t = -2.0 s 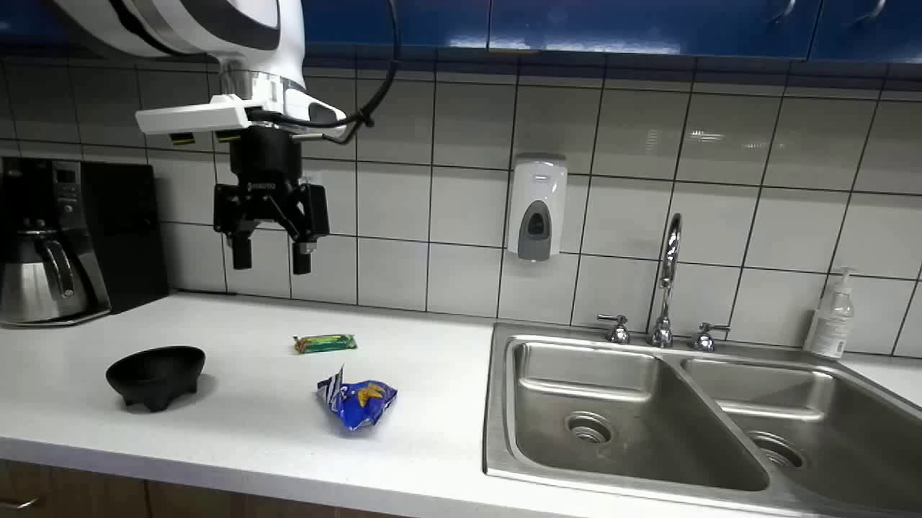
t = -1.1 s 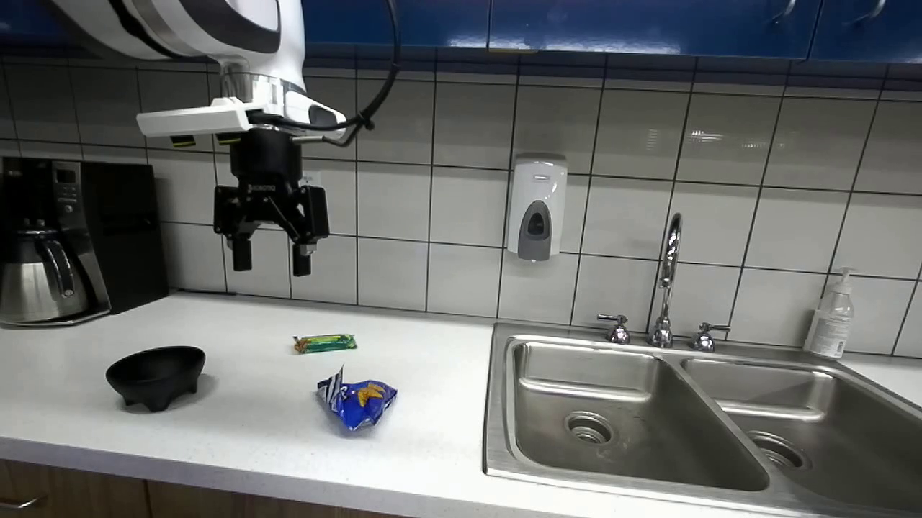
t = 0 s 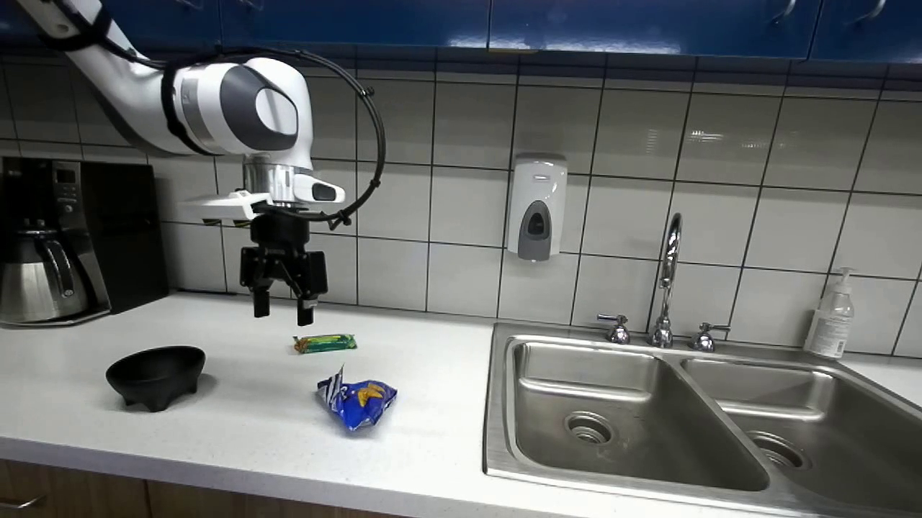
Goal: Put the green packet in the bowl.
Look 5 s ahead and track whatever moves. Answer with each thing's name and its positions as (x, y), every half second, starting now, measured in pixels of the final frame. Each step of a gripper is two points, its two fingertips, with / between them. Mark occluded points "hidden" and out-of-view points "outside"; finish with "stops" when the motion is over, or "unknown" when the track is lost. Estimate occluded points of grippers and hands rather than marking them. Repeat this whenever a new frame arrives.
gripper: (305, 324)/(263, 317) (310, 325)/(276, 314) (318, 323)/(292, 310) (325, 327)/(305, 314) (335, 331)/(317, 318) (334, 339)/(320, 326) (331, 348)/(319, 335) stops

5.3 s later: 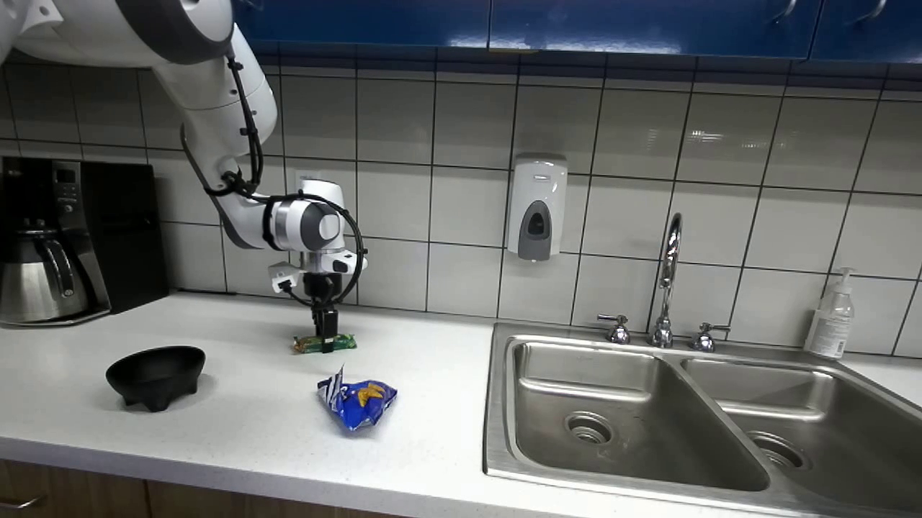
green snack packet: (324, 344) (323, 342) (321, 339) (325, 337) (328, 338) (314, 337) (291, 327) (267, 321) (243, 319) (224, 318) (207, 327)
gripper: (329, 352)/(321, 342) (328, 350)/(323, 343) (327, 348)/(321, 341) (330, 344)/(323, 338) (336, 347)/(327, 341) (324, 347)/(314, 341) (297, 337)/(287, 331) (278, 328)/(268, 321) (253, 327)/(242, 321) (233, 324)/(222, 319) (220, 332)/(209, 327)

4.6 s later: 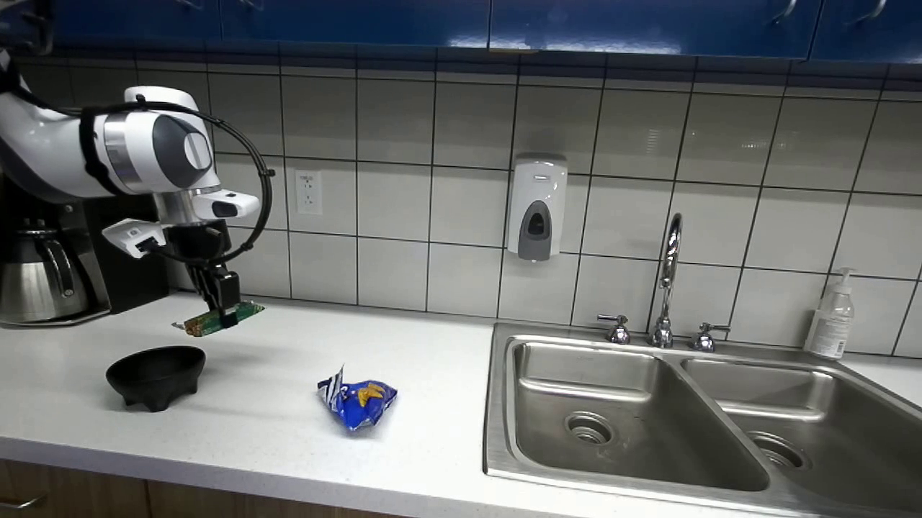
green snack packet: (220, 318) (204, 329) (190, 337) (177, 345) (180, 356) stops
gripper: (231, 324)/(221, 319) (217, 334)/(205, 329) (199, 345)/(187, 340) (188, 351)/(176, 346) (194, 346)/(173, 337) (199, 341)/(174, 331) (218, 333)/(197, 321) (239, 322)/(214, 312) (275, 316)/(247, 306) (295, 315)/(262, 306) (291, 311)/(252, 303)

